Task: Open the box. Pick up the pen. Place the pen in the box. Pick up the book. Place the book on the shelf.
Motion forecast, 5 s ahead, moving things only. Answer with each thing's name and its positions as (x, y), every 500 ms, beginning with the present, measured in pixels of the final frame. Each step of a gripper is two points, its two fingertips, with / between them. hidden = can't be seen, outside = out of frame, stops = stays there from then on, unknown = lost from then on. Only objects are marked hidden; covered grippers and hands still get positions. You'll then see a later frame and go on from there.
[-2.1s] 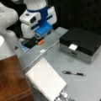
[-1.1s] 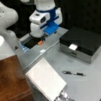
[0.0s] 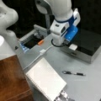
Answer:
gripper: (65, 42)/(73, 33) (70, 47)/(77, 36) (70, 52)/(76, 41) (71, 54)/(76, 42) (71, 52)/(75, 41) (72, 53)/(76, 42) (73, 52)/(77, 40) (74, 52)/(77, 40) stops

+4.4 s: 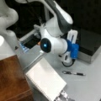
black hinged box lid: (83, 40) (83, 40) (83, 40) (83, 40) (83, 40) (83, 40) (83, 38) (84, 36) (84, 33) (86, 29) (87, 26)
gripper: (74, 53)/(77, 41) (73, 53)/(76, 41) (73, 53)/(76, 41) (73, 54)/(75, 42) (73, 51)/(74, 45) (74, 47)/(74, 45) (74, 46)/(74, 45) (74, 42)/(74, 40) (75, 37)/(76, 35) (78, 29)/(79, 27) (80, 23)/(80, 21)

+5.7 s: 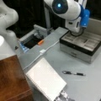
black hinged box lid: (88, 24) (89, 22) (90, 21) (90, 20) (91, 20) (91, 19) stops
gripper: (83, 16)/(83, 14) (85, 13)/(86, 11) (87, 11)/(89, 6) (88, 13)/(91, 1) (88, 14)/(92, 1) (90, 14)/(93, 2) (89, 13)/(93, 0) (85, 15)/(90, 2) (80, 23)/(85, 10) (77, 30)/(82, 18) (72, 39)/(77, 29)

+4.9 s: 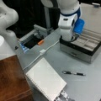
gripper: (72, 38)/(77, 28) (71, 45)/(75, 36) (71, 53)/(73, 44) (75, 60)/(73, 50) (79, 65)/(75, 55) (80, 70)/(75, 60) (79, 76)/(75, 65) (76, 77)/(72, 66) (74, 78)/(70, 67) (74, 78)/(70, 68) (74, 79)/(71, 70)

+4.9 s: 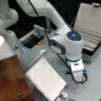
black and silver pen: (74, 73) (74, 73) (74, 74) (73, 67) (71, 58) (71, 51) (73, 45) (74, 40) (78, 36) (80, 35) (81, 35)
gripper: (74, 79)/(71, 68) (74, 76)/(72, 72) (73, 75)/(73, 73) (72, 71)/(71, 69) (70, 63)/(70, 61) (70, 52)/(70, 51) (72, 45)/(73, 44) (74, 41)/(75, 40) (78, 37)/(79, 36) (80, 36)/(81, 35) (80, 36)/(81, 35)

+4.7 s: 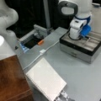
black and silver pen: (81, 35) (81, 35) (81, 36) (80, 38) stops
gripper: (80, 36)/(81, 35) (80, 36)/(81, 35) (80, 37)/(81, 36) (79, 39)/(83, 34) (76, 39)/(82, 32) (71, 39)/(77, 32) (66, 44)/(71, 37) (59, 50)/(63, 44) (56, 54)/(58, 49) (51, 59)/(52, 54) (46, 61)/(48, 58)

